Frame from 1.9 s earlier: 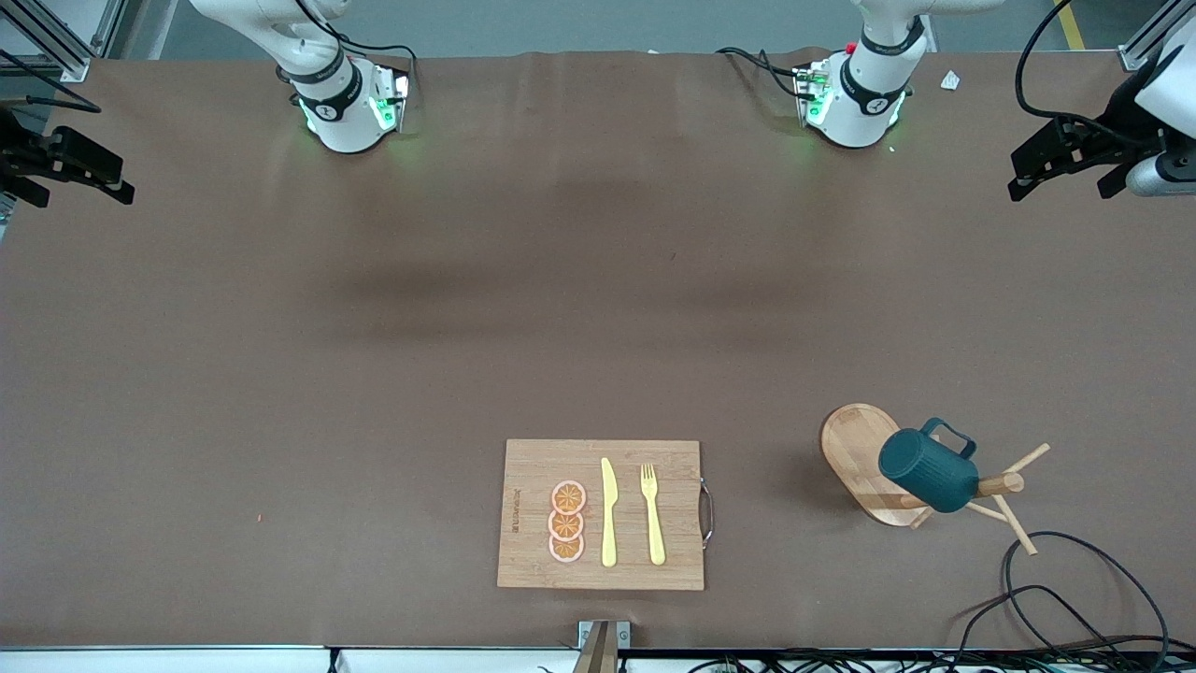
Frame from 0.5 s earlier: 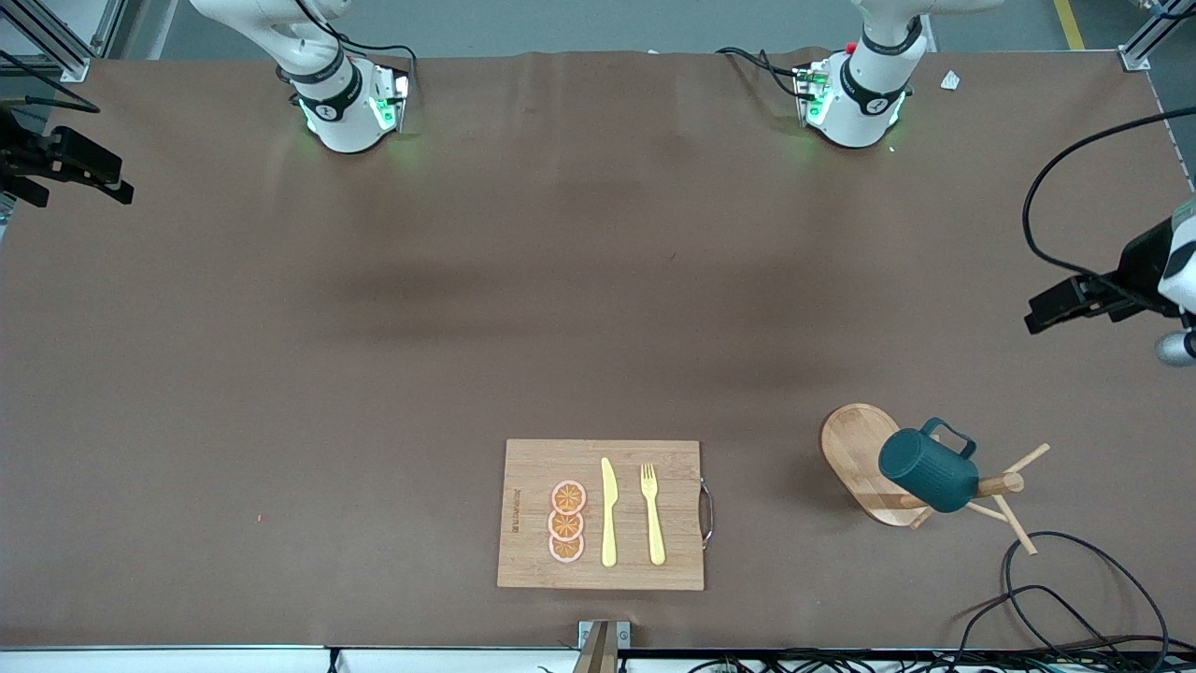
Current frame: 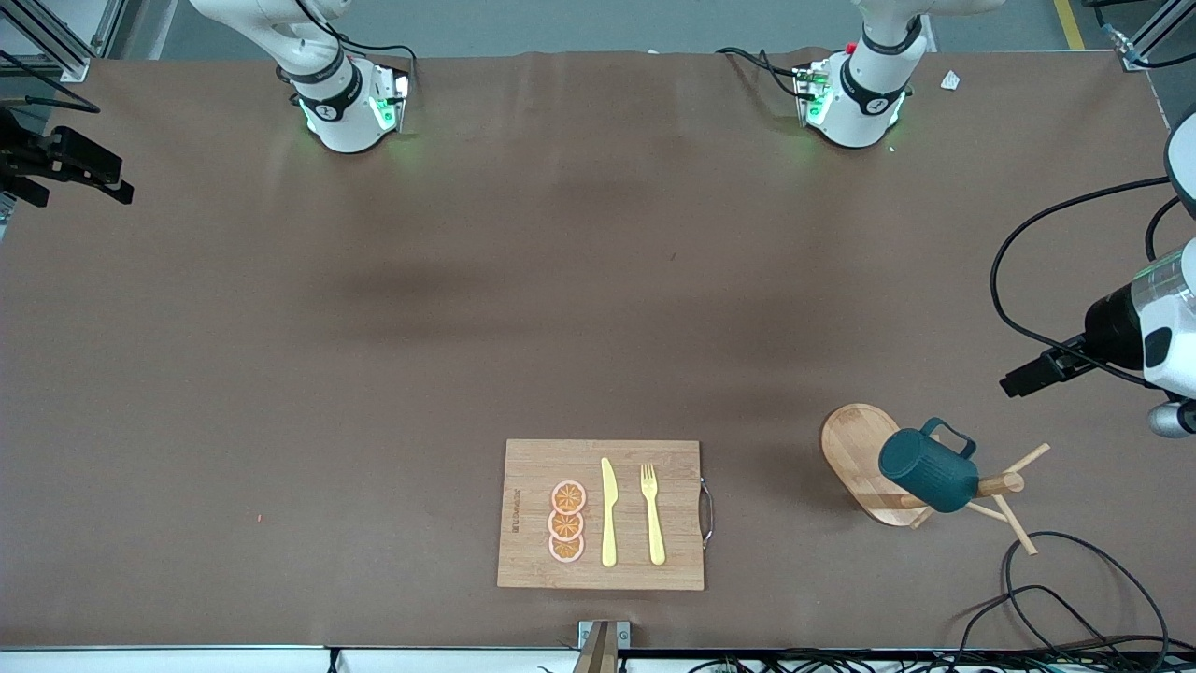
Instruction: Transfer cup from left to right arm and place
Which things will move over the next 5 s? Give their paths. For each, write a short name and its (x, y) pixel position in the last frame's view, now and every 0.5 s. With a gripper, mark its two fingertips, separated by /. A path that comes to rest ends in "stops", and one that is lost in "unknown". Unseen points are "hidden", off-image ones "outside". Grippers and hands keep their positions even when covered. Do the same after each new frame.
robot's left gripper: (1009, 387)/(1069, 358) (1018, 410)/(1065, 367) (1015, 434)/(1048, 381) (1002, 445)/(1025, 387) (972, 487)/(996, 433) (953, 496)/(978, 444) (937, 500)/(957, 446) (932, 500)/(951, 446) (925, 500)/(942, 446) stops

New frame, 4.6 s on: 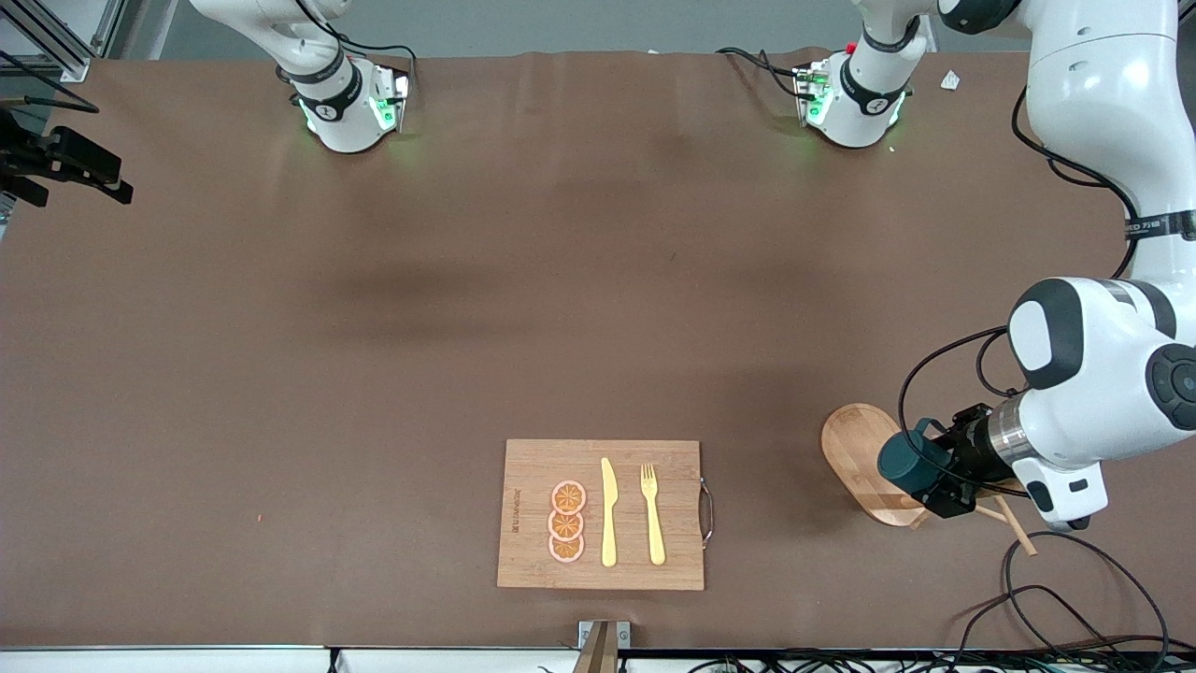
dark teal mug: (929, 467) (926, 460) (923, 454) (892, 443) (829, 425) (744, 409) (666, 391) (609, 370) (570, 359) (531, 347) (518, 328)
robot's left gripper: (920, 497)/(935, 449) (920, 497)/(935, 449) (917, 488)/(933, 440) (896, 478)/(914, 429) (823, 459)/(846, 413) (720, 429)/(757, 391) (634, 397)/(679, 369) (567, 371)/(613, 350) (517, 344)/(563, 336) (503, 346)/(547, 346) (496, 325)/(539, 327)
robot's right gripper: (49, 199)/(128, 196) (50, 200)/(129, 196) (50, 200)/(129, 196) (50, 200)/(129, 196) (50, 200)/(129, 196) (49, 199)/(128, 196) (39, 198)/(119, 195) (59, 216)/(136, 213) (80, 262)/(149, 264) (76, 278)/(144, 281) (76, 278)/(144, 282)

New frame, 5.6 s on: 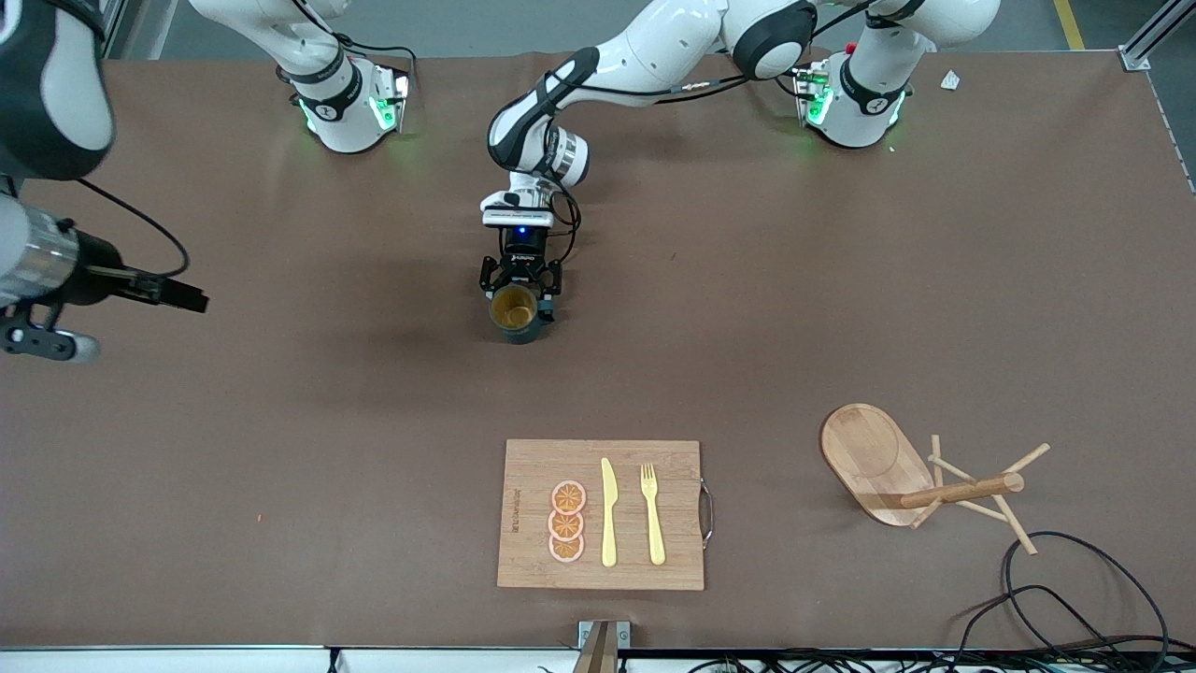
dark teal mug: (518, 312) (518, 312) (518, 312) (518, 312) (518, 312) (518, 312) (518, 312) (518, 312) (515, 313) (495, 317) (453, 319)
robot's left gripper: (496, 313)/(539, 315) (490, 290)/(537, 292) (493, 246)/(541, 239) (494, 191)/(546, 175) (526, 169)/(582, 143) (605, 202)/(663, 165) (730, 260)/(792, 217) (864, 316)/(930, 273) (962, 335)/(1033, 302) (1055, 298)/(1136, 281) (1037, 240)/(1121, 235)
robot's right gripper: (138, 290)/(202, 304) (256, 300)/(310, 322) (308, 313)/(357, 333) (373, 316)/(423, 332) (414, 301)/(455, 331) (451, 285)/(477, 327) (499, 263)/(514, 306) (501, 265)/(513, 303) (509, 288)/(511, 293) (496, 299)/(498, 301) (431, 316)/(433, 316)

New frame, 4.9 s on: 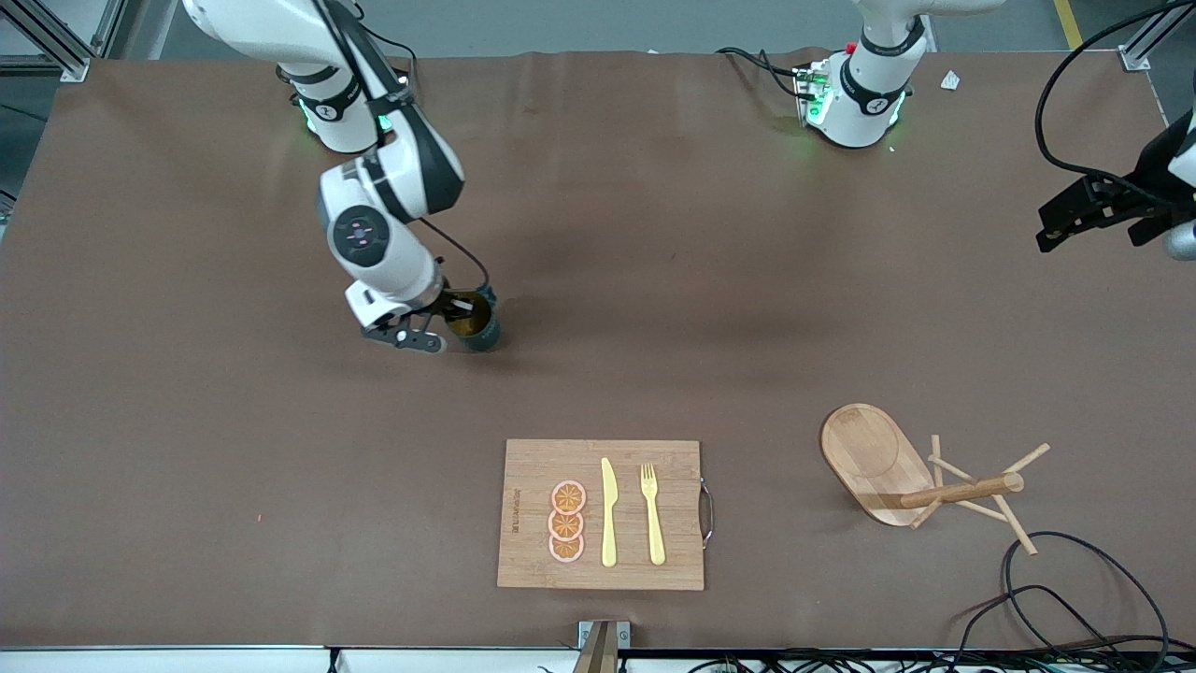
dark teal mug: (471, 320) (388, 318) (307, 332) (263, 342) stops
robot's left gripper: (1043, 246)/(1127, 240) (1021, 224)/(1104, 220) (1009, 213)/(1090, 210) stops
robot's right gripper: (449, 314)/(451, 315) (362, 328)/(364, 327) (281, 351)/(283, 348) (241, 362)/(243, 360) (249, 370)/(250, 367) (254, 371)/(255, 368) (255, 371)/(256, 368) (242, 384)/(250, 349) (184, 378)/(217, 328) (133, 364)/(186, 325) (94, 331)/(163, 319)

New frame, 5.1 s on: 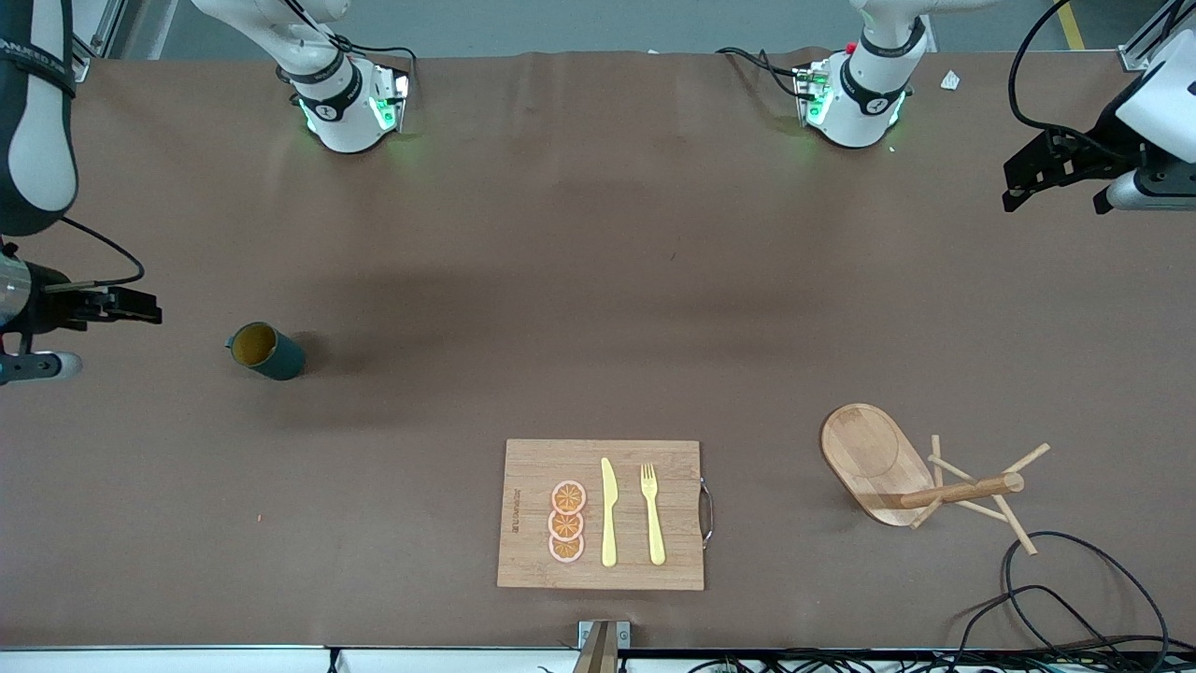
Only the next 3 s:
robot's right gripper: (87, 325)/(157, 317) (36, 298)/(114, 295) (67, 295)/(142, 289) (57, 277)/(135, 273) (40, 243)/(119, 242) (35, 200)/(116, 199) (44, 197)/(122, 195)

